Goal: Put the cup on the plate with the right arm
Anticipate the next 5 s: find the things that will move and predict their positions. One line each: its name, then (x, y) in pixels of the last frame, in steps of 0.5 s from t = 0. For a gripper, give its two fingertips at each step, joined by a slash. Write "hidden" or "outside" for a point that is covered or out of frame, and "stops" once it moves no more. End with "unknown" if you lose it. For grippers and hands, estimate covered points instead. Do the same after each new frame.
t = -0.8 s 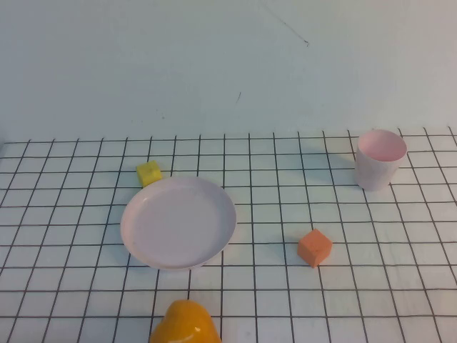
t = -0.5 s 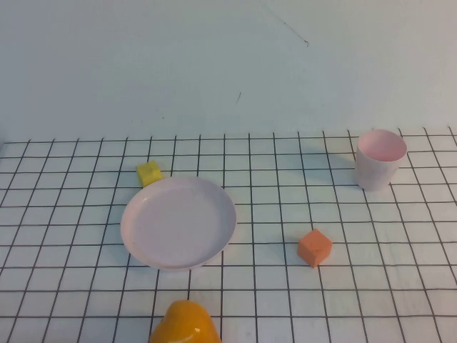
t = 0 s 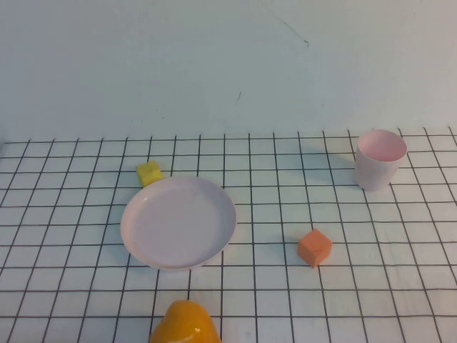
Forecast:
pink cup: (380, 159) (380, 159) (380, 159) (380, 159) (380, 159) (380, 159) (380, 159) (380, 159) (380, 159) (380, 160) (366, 156)
robot's right gripper: outside outside outside outside outside outside outside (449, 97)/outside (396, 127)/(414, 118) (386, 145)/(403, 136) (374, 148)/(375, 147)

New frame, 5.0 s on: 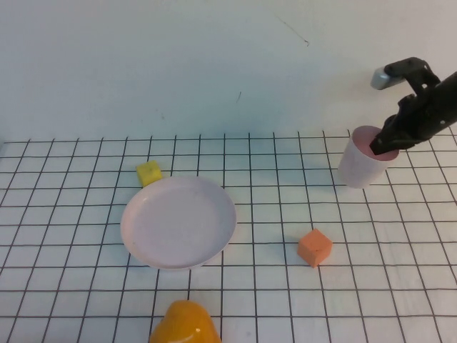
pink cup: (366, 156) (236, 176) (182, 195) (182, 201) stops
robot's right gripper: (374, 148)/(375, 147) (223, 147)/(224, 145) (193, 189)/(194, 187) (182, 189)/(193, 173) (205, 85)/(211, 70) outside (434, 12)/(434, 12) outside outside outside outside

